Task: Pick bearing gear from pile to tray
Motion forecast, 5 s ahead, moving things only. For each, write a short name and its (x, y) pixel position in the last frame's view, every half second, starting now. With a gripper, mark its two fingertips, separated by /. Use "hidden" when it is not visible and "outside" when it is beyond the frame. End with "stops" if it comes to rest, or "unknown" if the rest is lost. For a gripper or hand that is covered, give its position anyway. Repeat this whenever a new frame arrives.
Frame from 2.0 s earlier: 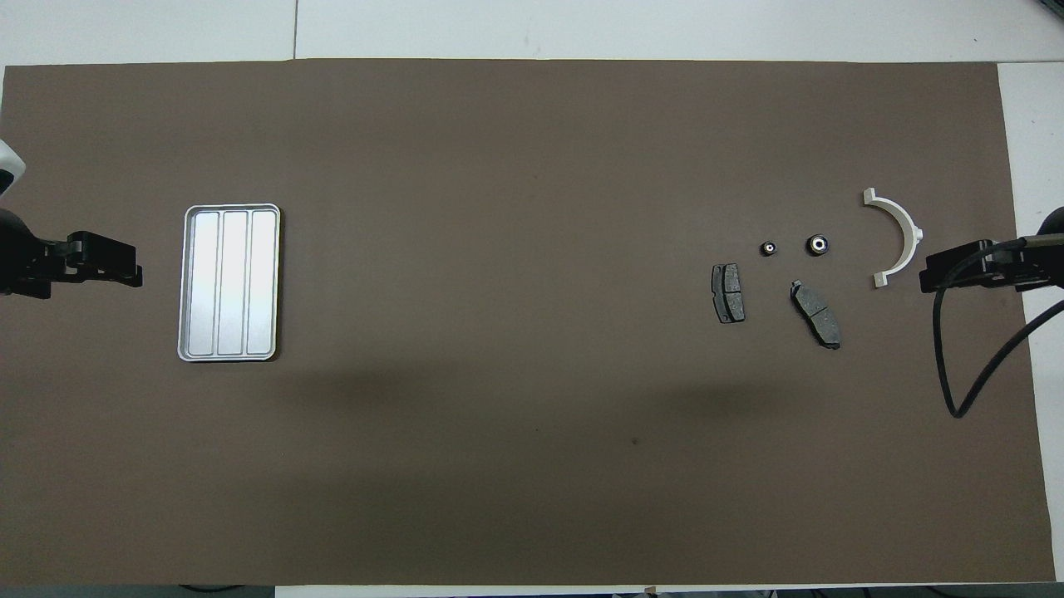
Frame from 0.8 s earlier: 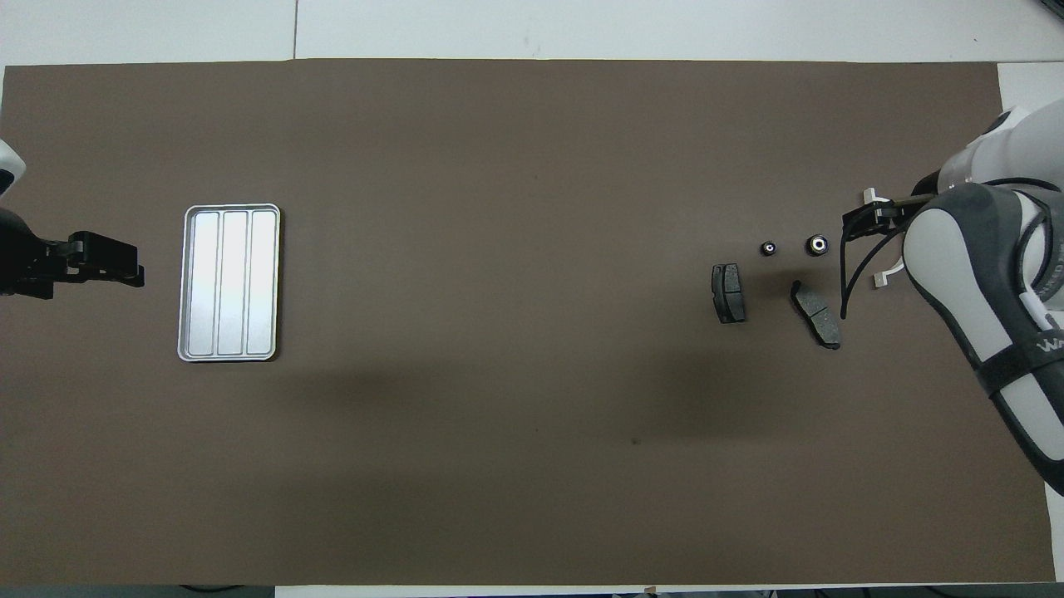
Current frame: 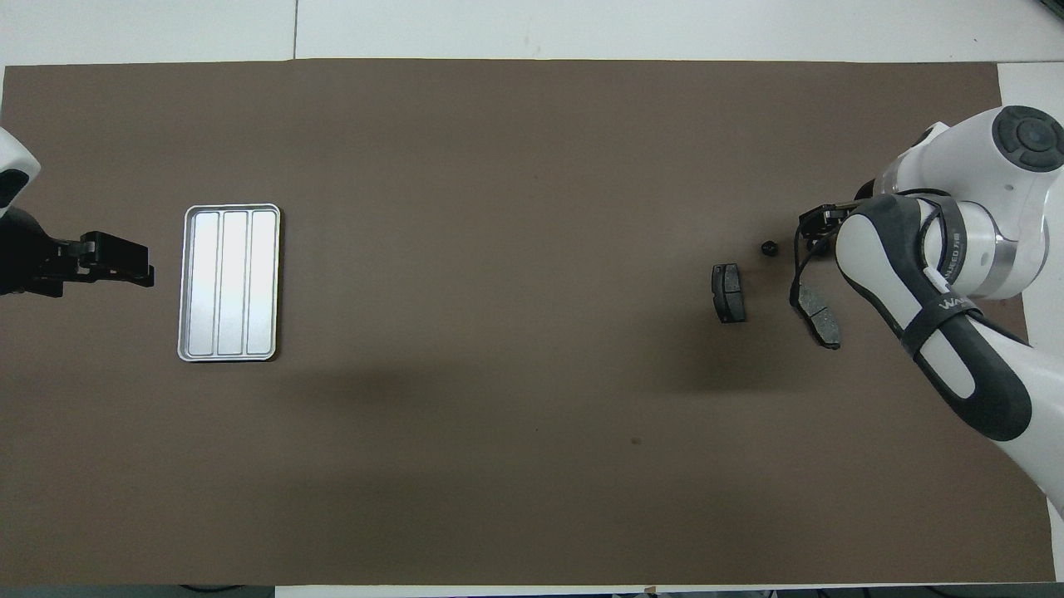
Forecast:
larger black bearing gear: (818, 246) hidden hidden hidden hidden hidden hidden hidden hidden (515, 294) (515, 294)
robot's left gripper: (143, 275)/(57, 286) (133, 274)/(46, 286) (132, 269)/(45, 281) (132, 267)/(45, 280) (132, 267)/(45, 280) (132, 267)/(45, 280) (133, 267)/(47, 279) (136, 268)/(49, 280) (136, 269)/(50, 281) (138, 267)/(52, 283) (256, 248)/(178, 283)
robot's right gripper: (865, 225)/(807, 230) (852, 229)/(796, 235) (838, 237)/(795, 241) (831, 228)/(809, 231) (689, 221)/(663, 220) (533, 282)/(509, 278) (519, 281)/(497, 277) (525, 287)/(504, 283) (537, 293)/(494, 284) (646, 219)/(580, 209) (826, 186)/(758, 191)

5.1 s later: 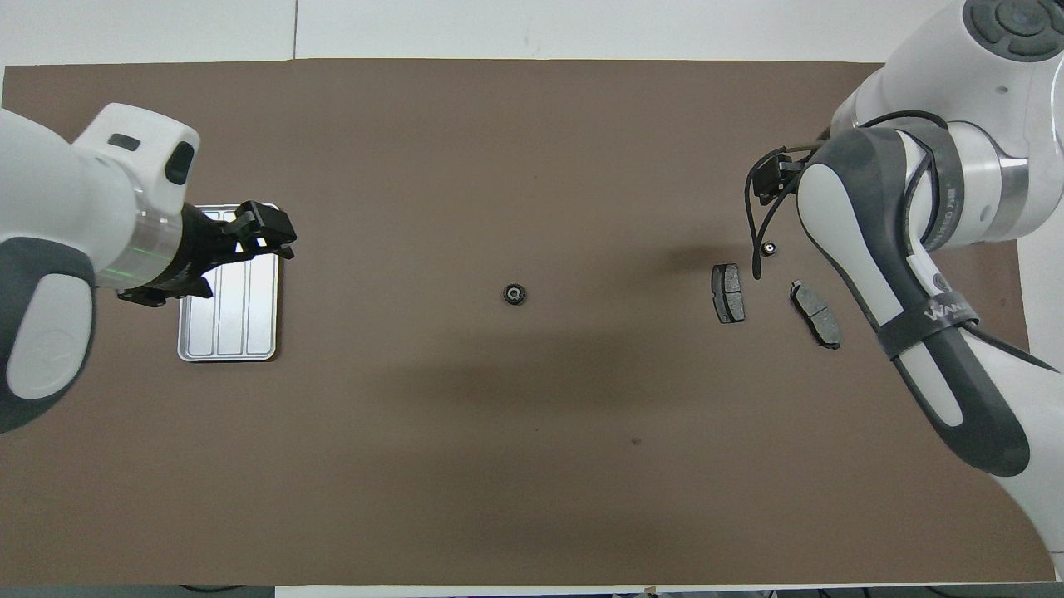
larger black bearing gear: (515, 294) (515, 294) hidden hidden hidden hidden hidden hidden (245, 308) (240, 326) (233, 327)
robot's left gripper: (280, 249)/(205, 285) (468, 256)/(409, 293) (555, 261)/(507, 294) (546, 270)/(499, 302) (536, 275)/(493, 302) (524, 282)/(506, 293) (498, 277)/(480, 289) (359, 293)/(338, 303) (241, 298)/(219, 303) (248, 317)/(227, 322) (237, 317)/(217, 323)
robot's right gripper: (832, 192)/(764, 196) (833, 228)/(772, 230) (817, 234)/(759, 236) (808, 237)/(754, 239) (803, 241)/(751, 243) (799, 248)/(748, 250) (773, 248)/(750, 250) (784, 228)/(768, 228) (625, 242)/(607, 239) (512, 290)/(496, 286) (503, 297)/(488, 293)

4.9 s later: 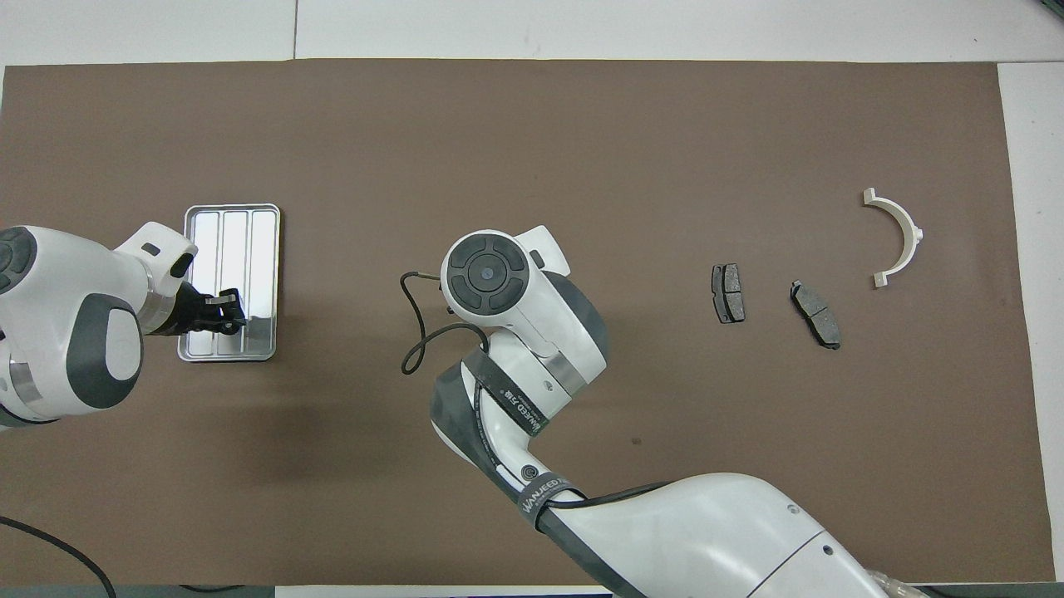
robot's left gripper: (237, 317)/(217, 323) (241, 320)/(221, 326) (249, 299)/(194, 315) (346, 263)/(290, 292) (487, 276)/(435, 310) (515, 270)/(468, 304) (517, 277)/(471, 310) (517, 283)/(478, 311) (508, 291)/(496, 299) (482, 285)/(471, 294) (369, 262)/(356, 270)
robot's right gripper: (502, 297)/(487, 293) (513, 301)/(499, 297) (581, 253)/(526, 234) (856, 114)/(779, 125) (1023, 201)/(927, 211) (997, 250)/(905, 250) (988, 254)/(898, 254) stops

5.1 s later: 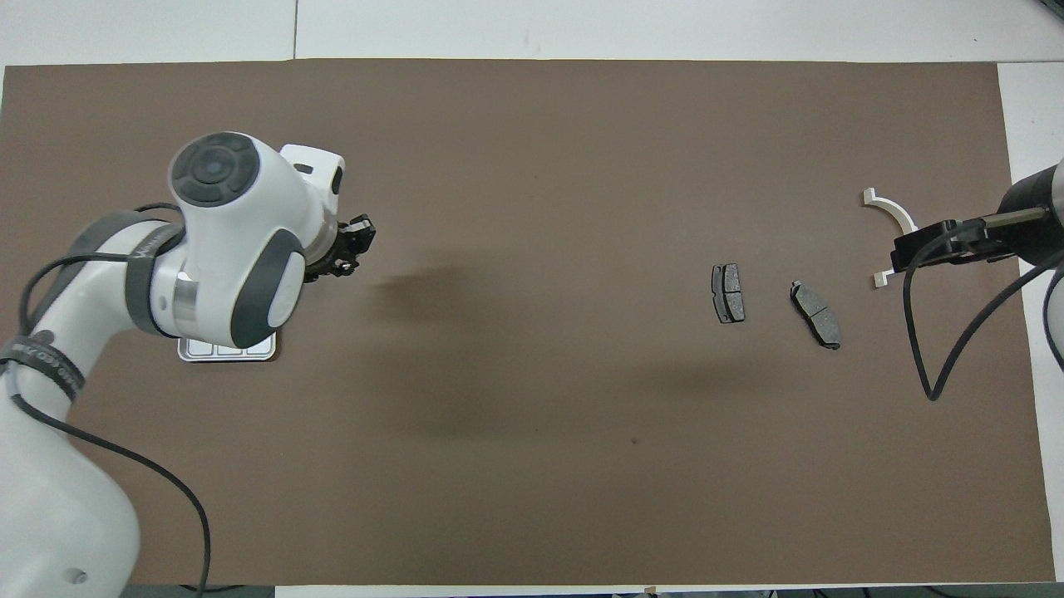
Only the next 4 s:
robot's left gripper: (349, 259)/(336, 267) (228, 245)/(213, 251) (234, 253)/(220, 258) (232, 261)/(218, 265) (239, 261)/(214, 269) (219, 241)/(157, 260) (155, 266)/(80, 291) (121, 278)/(41, 301) (114, 276)/(33, 292)

